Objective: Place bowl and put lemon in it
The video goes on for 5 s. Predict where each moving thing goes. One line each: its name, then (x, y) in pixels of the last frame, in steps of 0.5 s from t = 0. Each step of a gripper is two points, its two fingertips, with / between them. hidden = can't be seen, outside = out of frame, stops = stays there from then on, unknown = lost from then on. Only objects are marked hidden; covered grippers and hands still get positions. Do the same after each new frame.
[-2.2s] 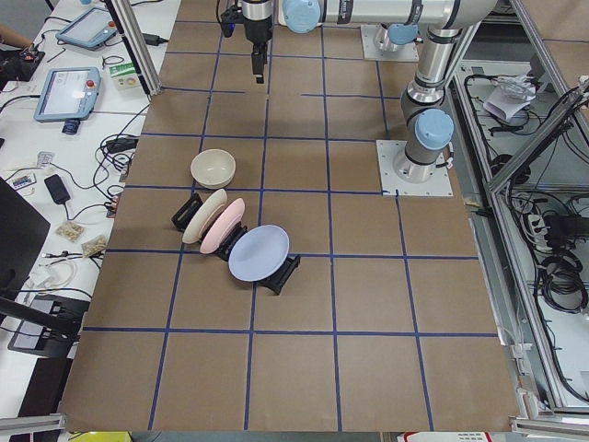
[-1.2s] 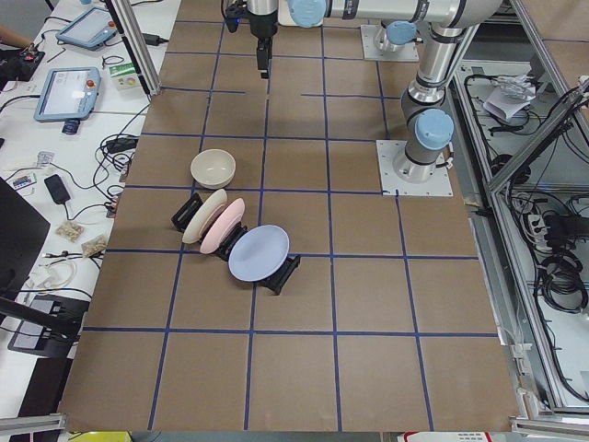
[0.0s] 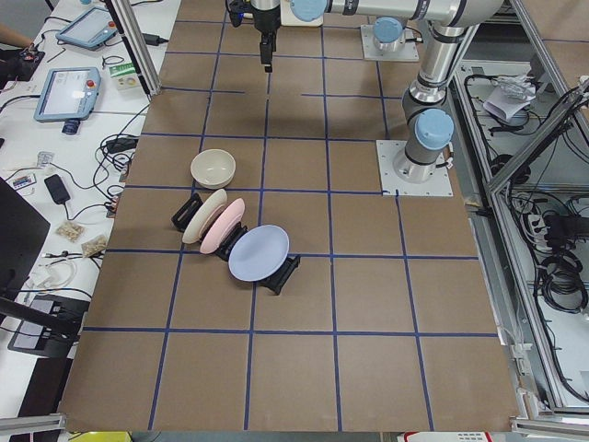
cream bowl: (213, 168) (213, 168) (213, 168) (213, 168) (213, 168) (213, 168) (213, 168) (213, 164) (214, 155) (214, 145) (227, 113)
robot's left gripper: (268, 73)/(272, 54) (240, 109)/(245, 89) (224, 155)/(228, 134) (220, 175)/(223, 153) (218, 186)/(221, 164) (214, 194)/(217, 173) (215, 198)/(218, 178) (217, 192)/(217, 187) (214, 183)/(214, 183) (214, 162)/(214, 162) (222, 130)/(222, 130)
robot's right gripper: outside outside outside outside (255, 7)/outside (256, 6)/outside outside outside outside outside outside

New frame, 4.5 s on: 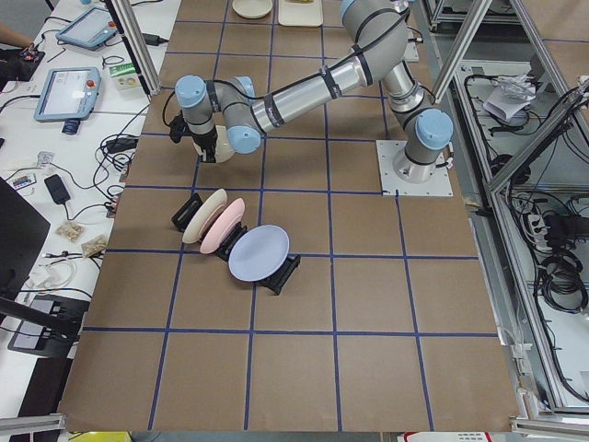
cream bowl: (214, 145) (227, 111) (239, 88) (250, 85) (261, 81) stops
yellow lemon: hidden hidden hidden hidden (255, 18) (256, 28) hidden hidden hidden (267, 86) (267, 86)
robot's left gripper: (214, 161)/(214, 161) (223, 128)/(223, 128) (241, 96)/(241, 96) (255, 93)/(255, 93) (261, 96)/(261, 96) (263, 98)/(263, 96) (253, 104)/(254, 87) (247, 105)/(246, 84) (253, 78)/(253, 59) (256, 71)/(257, 53) (257, 71)/(258, 53)
robot's right gripper: outside outside (263, 2)/outside (262, 9)/(266, 2) (256, 22)/(260, 15) (256, 35)/(259, 28) (259, 46)/(261, 38) (262, 66)/(264, 58) (267, 81)/(268, 73) (268, 86)/(270, 77) (263, 71)/(266, 59)

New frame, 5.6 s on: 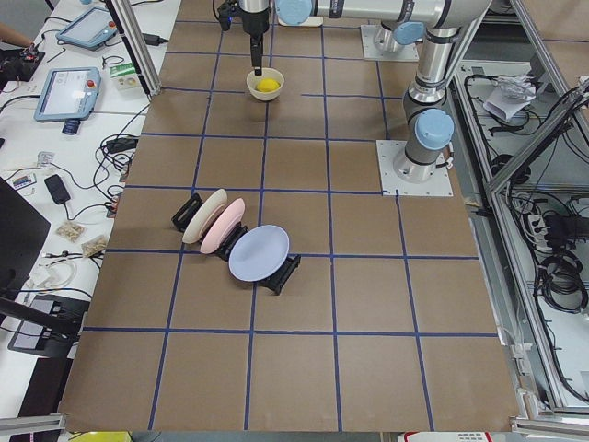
robot's right gripper: (269, 10)/outside outside stops

